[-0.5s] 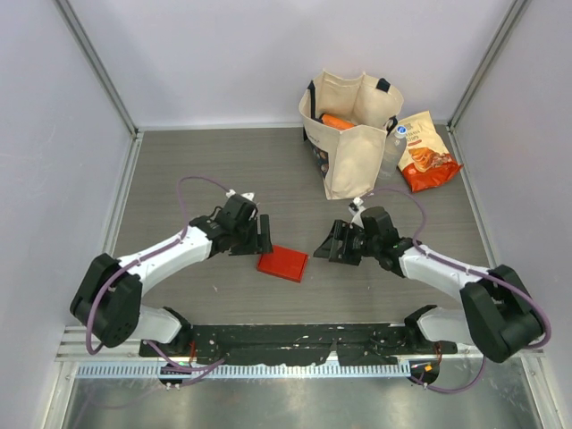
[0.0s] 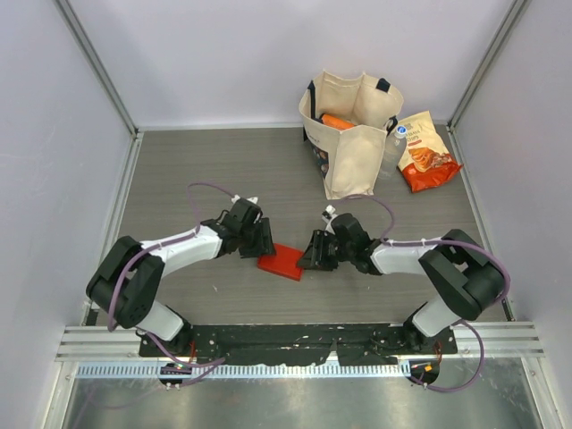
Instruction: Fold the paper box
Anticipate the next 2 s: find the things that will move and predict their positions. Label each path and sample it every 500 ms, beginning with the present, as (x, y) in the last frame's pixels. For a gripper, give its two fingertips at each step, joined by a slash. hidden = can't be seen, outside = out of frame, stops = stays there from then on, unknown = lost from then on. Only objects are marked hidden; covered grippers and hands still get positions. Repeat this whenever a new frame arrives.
red paper box: (282, 262) (265, 217) (237, 169) (224, 153) (226, 151)
robot's left gripper: (262, 255)/(275, 253) (243, 225)/(252, 219) (216, 171)/(223, 162) (206, 153)/(212, 145) (206, 152)/(214, 140)
robot's right gripper: (298, 265)/(304, 266) (278, 214)/(285, 214) (245, 167)/(253, 167) (234, 155)/(242, 155) (239, 147)/(251, 149)

